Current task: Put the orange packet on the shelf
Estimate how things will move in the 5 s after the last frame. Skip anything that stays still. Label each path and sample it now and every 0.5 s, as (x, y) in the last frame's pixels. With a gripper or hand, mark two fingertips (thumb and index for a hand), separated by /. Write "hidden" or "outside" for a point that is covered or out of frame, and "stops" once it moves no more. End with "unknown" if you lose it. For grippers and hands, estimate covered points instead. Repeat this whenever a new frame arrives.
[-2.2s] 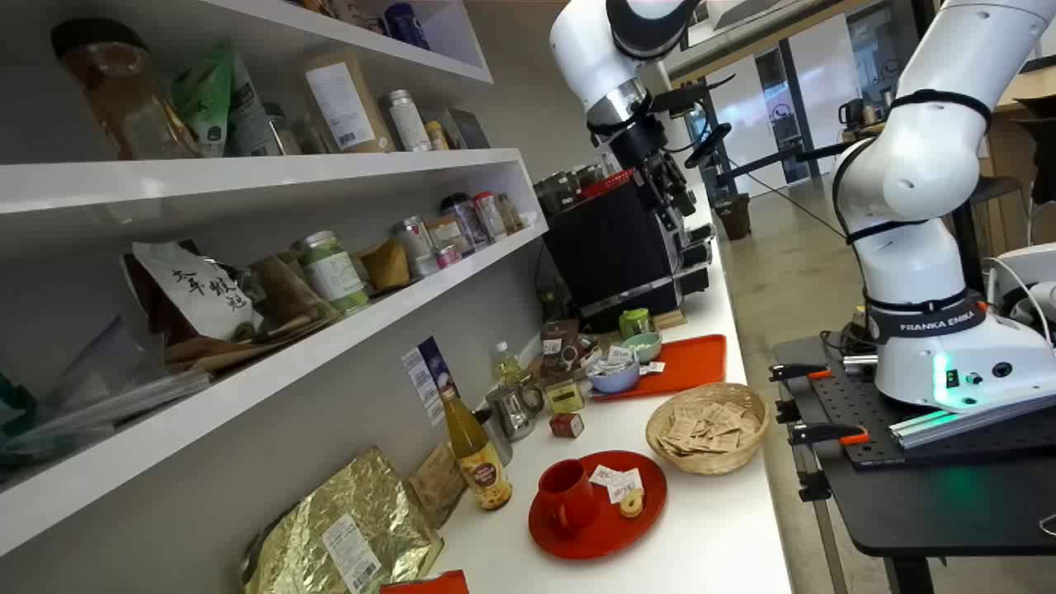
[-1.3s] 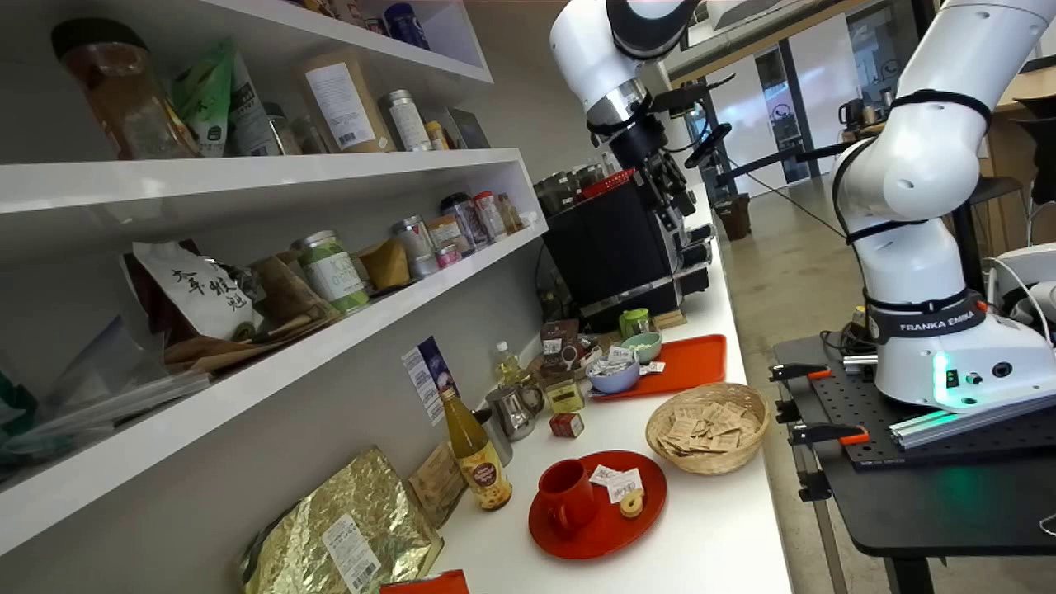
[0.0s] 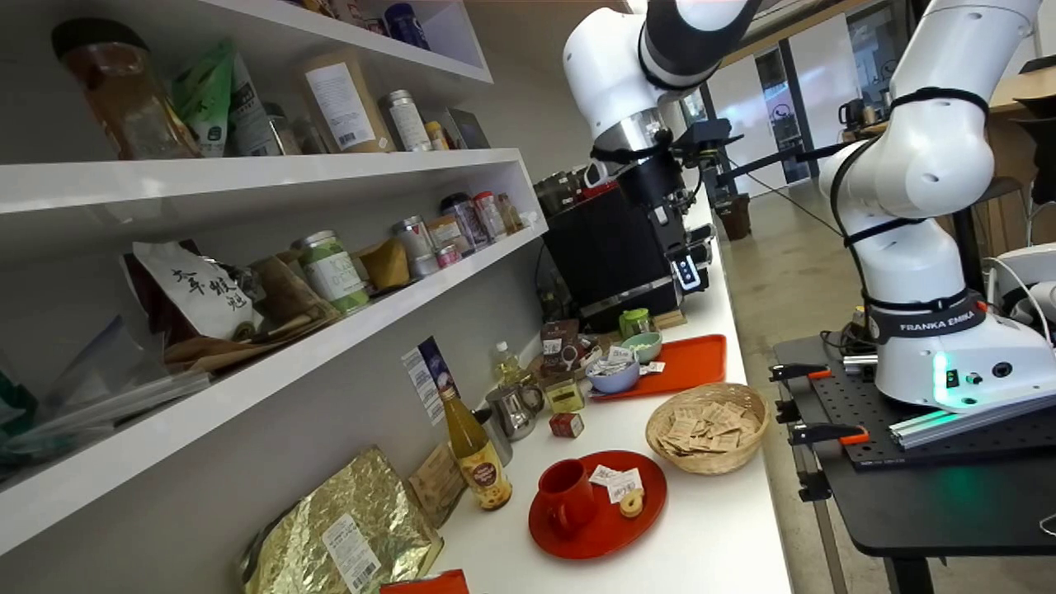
orange Tim Hortons packet: (427, 586) (427, 586) (427, 586) (427, 586) (427, 586) hidden hidden hidden (426, 539) (497, 425) (553, 329)
gripper: (687, 274)/(689, 286) (701, 380)/(722, 402) (668, 484)/(696, 525) (566, 552)/outside outside outside outside outside (478, 548)/(478, 549) (528, 399)/(528, 400) (591, 303)/(590, 304)

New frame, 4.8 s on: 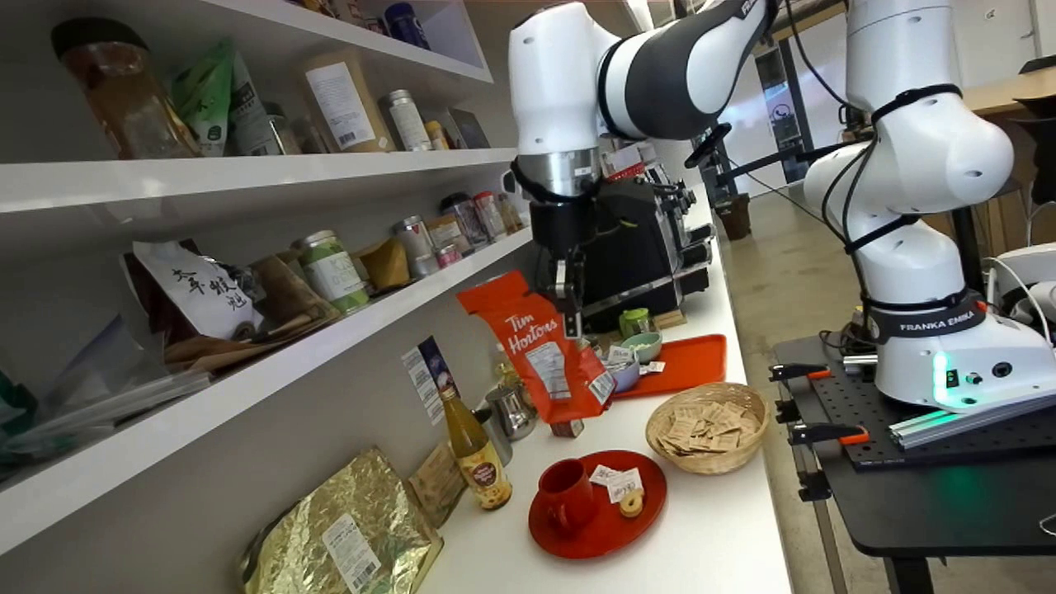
orange Tim Hortons packet: (541, 350) (572, 298) (602, 246) (595, 213) (566, 202) (538, 189) (518, 186) (501, 194) (490, 203) (480, 207) (477, 208)
human hand holding a controller: outside outside outside outside outside outside outside (1030, 13)/(1016, 26) (1024, 25)/(1011, 37) (1012, 34)/(999, 45) (1013, 36)/(1000, 46)
gripper: (569, 336)/(569, 336) (611, 266)/(611, 267) (625, 232)/(625, 232) (615, 208)/(614, 208) (580, 197)/(580, 197) (552, 185)/(552, 186) (531, 184)/(531, 184) (515, 194)/(514, 194) (496, 201)/(496, 201) (488, 208)/(487, 208) (488, 211)/(488, 211)

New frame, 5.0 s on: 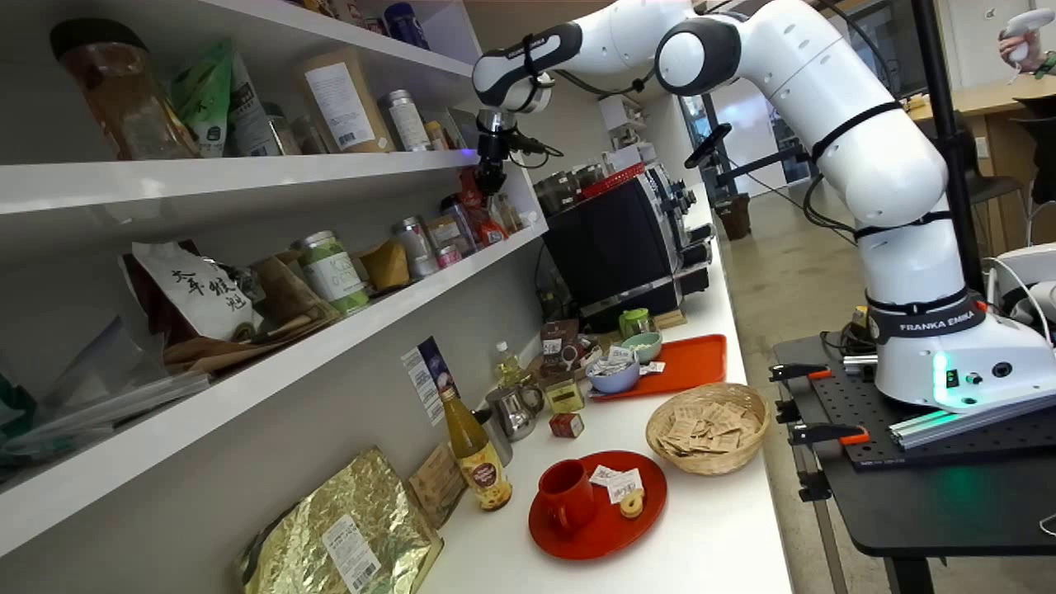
human hand holding a controller: (1013, 36)/(1000, 46) (1015, 35)/(1002, 45) (1000, 36)/(987, 48) (1000, 35)/(986, 47) (1008, 29)/(994, 39) (1048, 2)/(1038, 5) outside outside outside outside outside
gripper: (488, 211)/(488, 211) (495, 207)/(494, 207) (503, 203)/(502, 203) (501, 208)/(501, 208) (490, 213)/(489, 214) (500, 208)/(489, 212) (509, 178)/(491, 188) (519, 151)/(499, 162) (524, 162)/(500, 171) (575, 220)/(552, 237) (632, 266)/(612, 290)

